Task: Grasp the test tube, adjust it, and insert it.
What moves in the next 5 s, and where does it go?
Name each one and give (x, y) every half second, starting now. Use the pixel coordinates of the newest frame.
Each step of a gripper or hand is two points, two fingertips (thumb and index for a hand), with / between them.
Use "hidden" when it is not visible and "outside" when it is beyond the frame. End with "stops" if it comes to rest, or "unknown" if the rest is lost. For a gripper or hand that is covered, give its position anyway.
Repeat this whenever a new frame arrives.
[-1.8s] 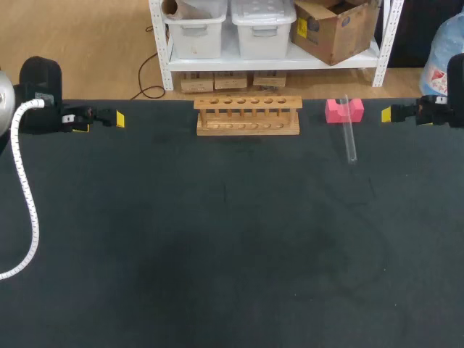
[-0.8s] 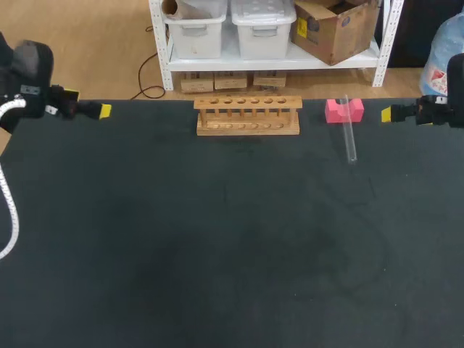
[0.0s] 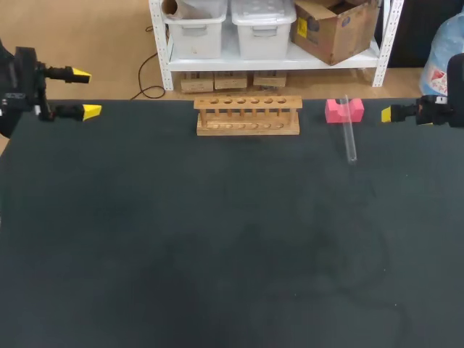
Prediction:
robot's left gripper: (90, 79)/(99, 108) (125, 76)/(130, 104) (142, 74)/(144, 101) stops
robot's right gripper: (385, 118)/(417, 120) (385, 118)/(417, 120) (385, 118)/(417, 120) (391, 108)/(425, 104) (355, 115)/(390, 105) (329, 110)/(367, 104) (324, 104)/(363, 103) (333, 113)/(373, 111) (336, 127)/(374, 124) (333, 130)/(368, 126) (342, 130)/(358, 128)

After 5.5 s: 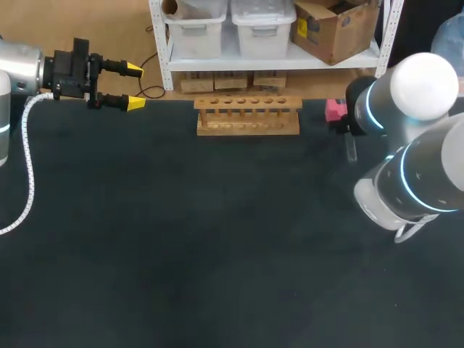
clear glass test tube: (349, 130) (351, 130) (354, 127) (359, 115) (336, 109) (315, 105) (311, 107) (311, 107) (305, 105) (283, 107) (271, 113)
robot's right gripper: (343, 130)/(357, 128) (346, 130)/(354, 129) (350, 128)/(358, 127) (354, 117)/(363, 117) (334, 112)/(344, 111) (310, 106)/(320, 106) (305, 110)/(314, 109) (306, 108)/(315, 107) (298, 106)/(307, 105) (279, 107)/(288, 107) (267, 113)/(276, 113)

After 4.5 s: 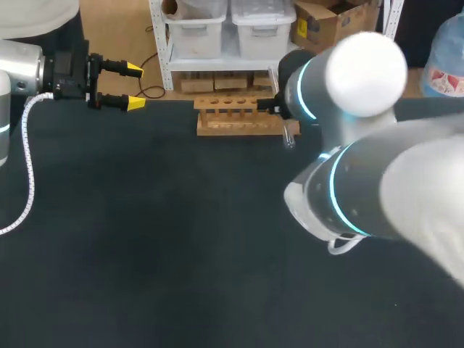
clear glass test tube: (281, 108) (270, 113) (265, 119) (265, 125) (264, 126) (268, 114) (283, 102) (300, 96) (304, 96) stops
human hand: outside outside outside outside outside outside outside (135, 3)/(146, 9) (208, 22)/(225, 28) (274, 38)/(296, 43) (291, 47)/(311, 54)
robot's right gripper: (277, 108)/(286, 108) (266, 114)/(275, 114) (262, 120)/(271, 120) (262, 123)/(271, 124) (260, 124)/(269, 124) (260, 115)/(269, 115) (276, 102)/(285, 103) (296, 99)/(305, 99) stops

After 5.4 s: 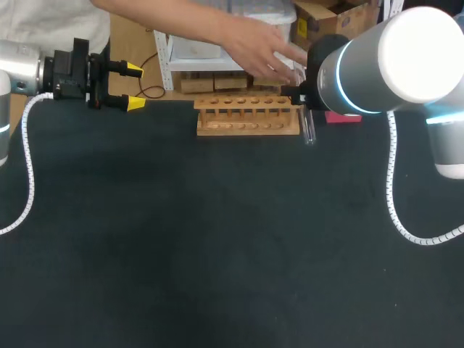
clear glass test tube: (304, 96) (304, 97) (288, 101) (272, 107) (264, 115) (263, 121) (264, 120) (272, 105) (301, 88) (321, 88) (318, 86)
human hand: (294, 53)/(311, 63) (283, 35)/(302, 41) outside outside outside outside outside outside outside outside outside
robot's right gripper: (298, 100)/(308, 101) (298, 100)/(308, 100) (289, 103)/(298, 103) (266, 109)/(275, 110) (260, 115)/(269, 115) (259, 121)/(267, 120) (261, 120)/(270, 120) (266, 103)/(276, 104) (297, 89)/(307, 90) (315, 92)/(325, 93) (316, 92)/(327, 93)

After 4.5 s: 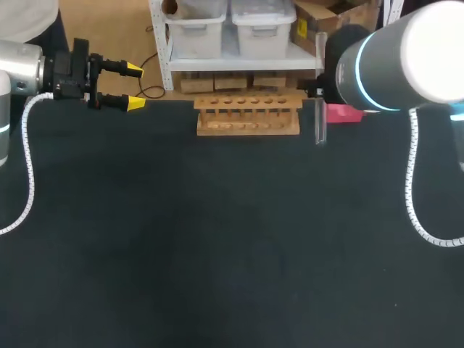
clear glass test tube: (321, 88) (318, 86) (314, 84) (308, 79) (292, 63) (281, 50) (279, 47) (278, 49) (277, 50) (276, 52) (275, 54)
robot's right gripper: (315, 92)/(325, 93) (316, 92)/(327, 93) (316, 92)/(327, 93) (300, 81)/(310, 81) (283, 67)/(292, 67) (273, 48)/(283, 49) (273, 46)/(282, 47) (272, 47)/(281, 48) (274, 50)/(283, 51) (272, 52)/(281, 53) (270, 55)/(279, 56)

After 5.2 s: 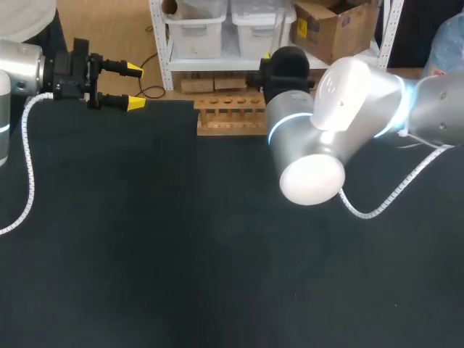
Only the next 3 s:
clear glass test tube: (275, 55) (274, 58) (273, 63) (273, 69) (272, 78) (270, 82) (270, 84)
robot's right gripper: (269, 57)/(278, 57) (268, 61)/(277, 62) (268, 67)/(277, 68) (268, 75)/(276, 76) (266, 83)/(275, 83) (265, 86)/(274, 87) (265, 86)/(273, 87)

